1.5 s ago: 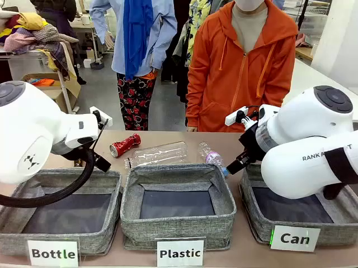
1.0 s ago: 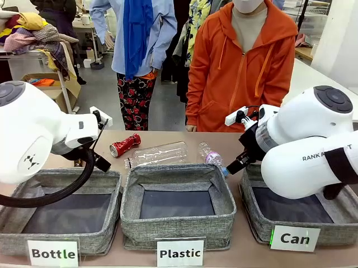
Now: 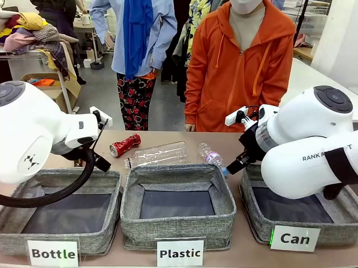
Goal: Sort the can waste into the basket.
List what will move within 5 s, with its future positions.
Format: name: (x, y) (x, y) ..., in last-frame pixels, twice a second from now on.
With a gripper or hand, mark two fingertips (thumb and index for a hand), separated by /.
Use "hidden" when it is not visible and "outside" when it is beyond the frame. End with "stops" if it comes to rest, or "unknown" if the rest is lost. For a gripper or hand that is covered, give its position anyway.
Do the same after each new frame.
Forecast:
small plastic bottle with purple label: (213, 159) (213, 159) (213, 159) (213, 159) (213, 159) (213, 159) (213, 159) (213, 159) (212, 155) (209, 140) (205, 171)
hand on the left: (193, 131)/(190, 135) (194, 131)/(191, 134) (194, 131)/(191, 134) (195, 131)/(191, 134) (194, 131)/(191, 135) (194, 131)/(190, 135) (193, 131)/(189, 134) (191, 131)/(188, 134) (189, 130)/(186, 134) (187, 131)/(184, 134) (186, 130)/(182, 132)
hand on the right: outside outside outside outside outside outside outside (202, 133)/(207, 140) (199, 148)/(207, 154) (198, 128)/(205, 133) (191, 141)/(200, 147)
robot's left gripper: (107, 170)/(87, 157) (110, 170)/(90, 157) (118, 153)/(102, 146) (31, 149)/(38, 144) outside outside outside outside (60, 95)/(55, 102) (118, 120)/(107, 112) (119, 120)/(107, 112)
robot's right gripper: (247, 156)/(228, 170) (247, 156)/(228, 170) (238, 145)/(220, 150) (295, 124)/(286, 119) outside outside outside stops

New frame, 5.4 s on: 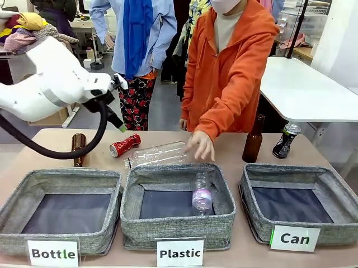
crushed red can: (125, 145) (126, 146) (126, 146) (125, 145) (123, 141) (109, 145) (78, 161) (48, 187) (54, 184) (97, 168) (183, 163)
brown glass bottle: (253, 141) (253, 141) (253, 141) (253, 141) (253, 141) (253, 141) (253, 141) (252, 139) (240, 129) (211, 111) hidden
hand on the left: (185, 128)/(181, 130) (184, 130)/(180, 132) (180, 130)/(176, 133) (181, 131)/(177, 135) (183, 132)/(179, 135) (186, 132)/(182, 135) (189, 131)/(186, 134) (194, 130)/(190, 132) (199, 122)/(196, 126) (197, 106)/(194, 117) outside
hand on the right: (186, 150)/(196, 159) outside outside outside outside outside (242, 140)/(261, 150) (240, 144)/(254, 151) (229, 129)/(236, 138) (206, 107)/(206, 120) (198, 108)/(198, 116)
robot's left gripper: (125, 131)/(116, 120) (129, 144)/(120, 132) (132, 150)/(124, 138) (128, 147)/(126, 144) (128, 148)/(125, 145) (119, 130)/(117, 127) (96, 143)/(98, 138) (46, 197)/(52, 189) (47, 197)/(54, 190) (96, 179)/(102, 170) (163, 168)/(170, 159)

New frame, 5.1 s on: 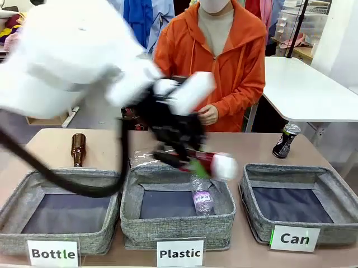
crushed red can: (205, 163) (309, 170) (326, 170) (317, 200) (317, 203) (314, 202) (311, 202) stops
brown glass bottle: hidden (79, 174) (69, 207) (71, 222) stops
hand on the left: outside (98, 152)/(86, 156) (88, 168)/(79, 165) outside outside outside (184, 130)/(181, 133) (184, 130)/(180, 133) (184, 130)/(179, 133) (155, 116)/(151, 116) (120, 129)/(111, 128)
robot's left gripper: (191, 172)/(198, 163) (326, 181)/(330, 171) (328, 177)/(331, 169) (322, 182)/(329, 166) (312, 178)/(323, 151) (281, 173)/(288, 150) (199, 152)/(201, 138) (85, 153)/(88, 155) outside/(16, 151) (24, 145)/(36, 155) (22, 144)/(35, 155)
robot's right gripper: outside outside outside outside outside outside outside (341, 177)/(347, 148) stops

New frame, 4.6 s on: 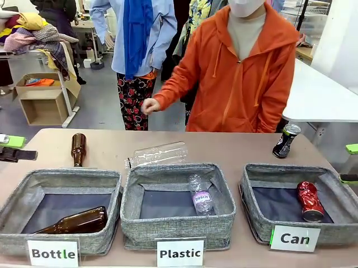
brown glass bottle: (78, 151) (79, 151) (80, 148) (85, 135) (76, 152) (69, 188) (66, 212) (66, 205) (67, 198) stops
hand on the left: (146, 111)/(142, 111) (114, 133)/(103, 133) (89, 147)/(72, 148) (95, 128)/(74, 135) (84, 141)/(74, 143) (82, 175)/(64, 178) (94, 154)/(84, 160) (149, 129)/(143, 128) (177, 131)/(174, 133) (169, 131)/(165, 134) (168, 133)/(164, 136)
robot's left gripper: (23, 144)/(36, 155) (22, 144)/(35, 155) (22, 144)/(35, 155) (22, 144)/(35, 155) (3, 132)/(20, 145) outside outside outside (23, 182)/(35, 192) (19, 181)/(33, 191) (19, 181)/(33, 191)
robot's right gripper: (341, 179)/(347, 149) (342, 179)/(348, 150) outside outside/(356, 147) (356, 145)/(350, 146) (332, 139)/(332, 146) (326, 136)/(325, 145) (323, 132)/(322, 141) (313, 134)/(310, 143) (305, 133)/(301, 142) (301, 134)/(296, 142)

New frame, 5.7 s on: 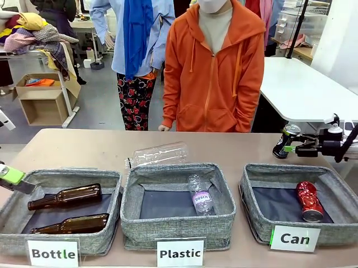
dented black can: (286, 141) (286, 141) (287, 143) (299, 133) (315, 120) (317, 139) (319, 158) (314, 174) (293, 187) (282, 192) (284, 193)
large clear plastic bottle: (158, 156) (158, 156) (158, 156) (160, 147) (162, 136) (166, 162) (170, 188) (171, 198) stops
hand on the left: (167, 131)/(162, 132) (166, 126)/(155, 127) (174, 146)/(155, 143) (167, 142)/(147, 146) (156, 131)/(137, 143) (166, 130)/(152, 137) (176, 129)/(167, 131) (174, 131)/(169, 133) (169, 133)/(166, 135) (170, 134)/(166, 136) (172, 135)/(168, 137)
robot's right gripper: (288, 140)/(285, 148) (282, 138)/(279, 144) (279, 138)/(278, 141) (279, 133)/(279, 134) (295, 123)/(295, 123) (303, 163)/(303, 163) (304, 175)/(306, 178) (302, 175)/(306, 182) (300, 169)/(310, 186) (295, 165)/(303, 174) (290, 126)/(298, 115)

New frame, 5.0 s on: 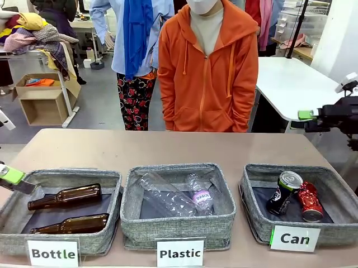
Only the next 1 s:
hand on the left: (172, 135)/(168, 137) (179, 135)/(175, 137) (183, 135)/(180, 137)
robot's right gripper: (290, 126)/(298, 115) (282, 128)/(287, 116) (285, 127)/(290, 115)

